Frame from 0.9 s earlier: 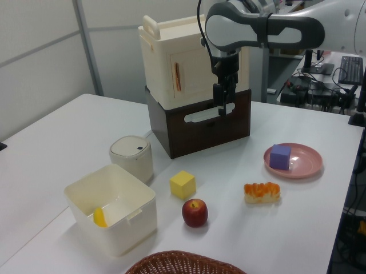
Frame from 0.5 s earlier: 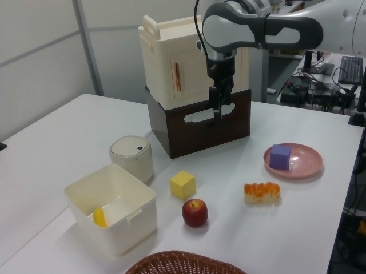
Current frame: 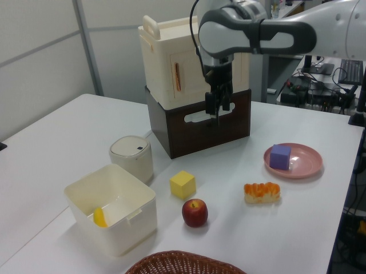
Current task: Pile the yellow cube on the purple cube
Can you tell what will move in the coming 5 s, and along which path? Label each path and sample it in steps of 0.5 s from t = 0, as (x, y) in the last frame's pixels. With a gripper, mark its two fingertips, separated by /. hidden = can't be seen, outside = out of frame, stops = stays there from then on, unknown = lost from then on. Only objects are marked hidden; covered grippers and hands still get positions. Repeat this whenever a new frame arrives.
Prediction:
yellow cube: (183, 184) (183, 184) (183, 184) (183, 184) (182, 177) (205, 144) (234, 127) (246, 120) (258, 123) (271, 130) (281, 136)
gripper: (226, 111)/(216, 124) (208, 129)/(193, 142) (186, 159)/(169, 172) (188, 172)/(171, 186) (187, 176)/(176, 185) (206, 140)/(196, 149) (241, 121)/(233, 129) (249, 116)/(242, 124) (260, 117)/(255, 124) (274, 128)/(269, 136) (285, 131)/(281, 139)

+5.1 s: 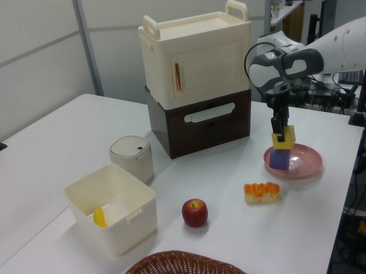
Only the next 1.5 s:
gripper: (285, 133)/(282, 141) (285, 129)/(279, 141) (264, 109)/(257, 121) (228, 111)/(221, 126)

